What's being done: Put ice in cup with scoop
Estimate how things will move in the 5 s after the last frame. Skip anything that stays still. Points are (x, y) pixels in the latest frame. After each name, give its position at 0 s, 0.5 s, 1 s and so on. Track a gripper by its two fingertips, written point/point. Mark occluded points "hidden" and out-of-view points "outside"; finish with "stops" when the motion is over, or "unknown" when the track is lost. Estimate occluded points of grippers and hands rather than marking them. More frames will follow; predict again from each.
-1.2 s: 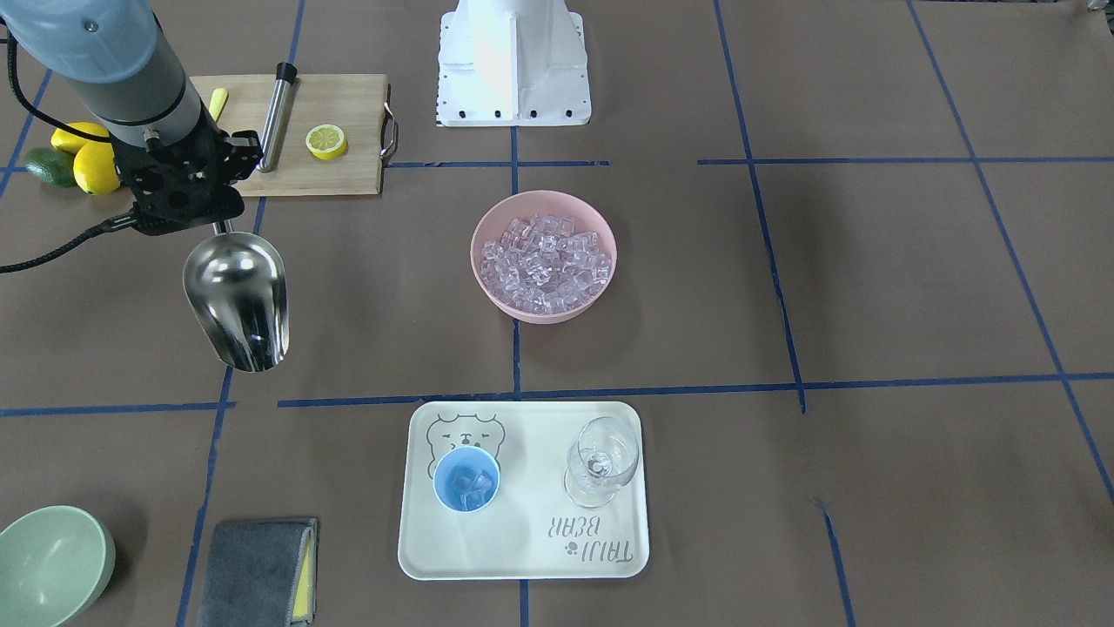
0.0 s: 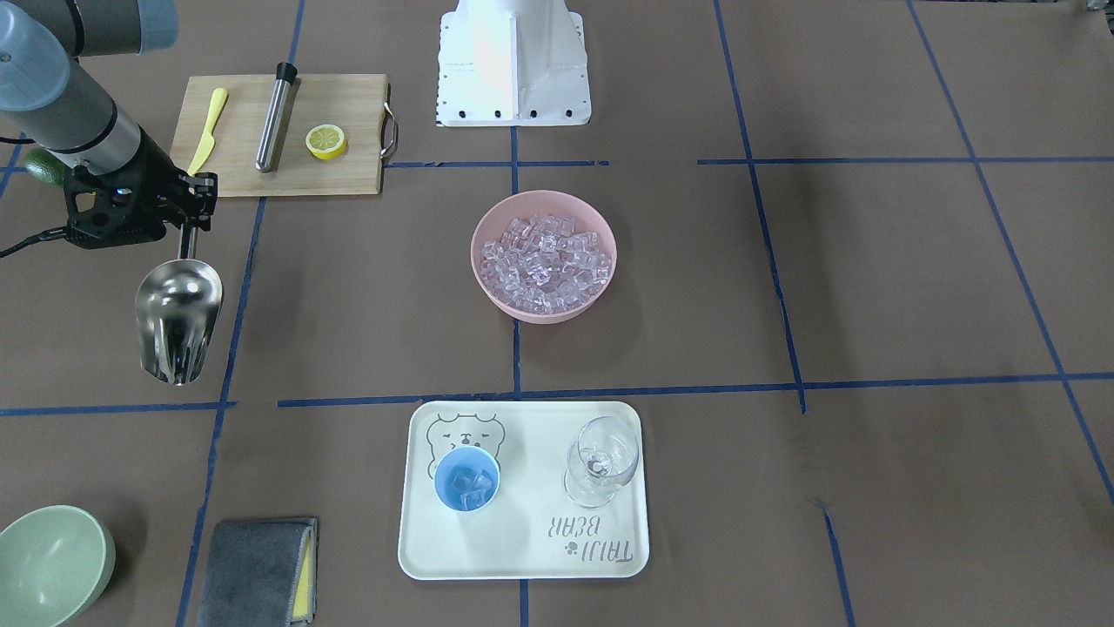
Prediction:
metal scoop: (179, 301) (190, 292) (196, 287) (201, 283) stops
robot's right gripper: (208, 226)/(192, 227) (221, 220)/(206, 220) (228, 218)/(213, 218) (219, 214)/(205, 215) (230, 211)/(216, 212) (232, 212)/(218, 213) (247, 212)/(205, 215) (218, 229)/(154, 232) (79, 269)/(0, 281) outside outside

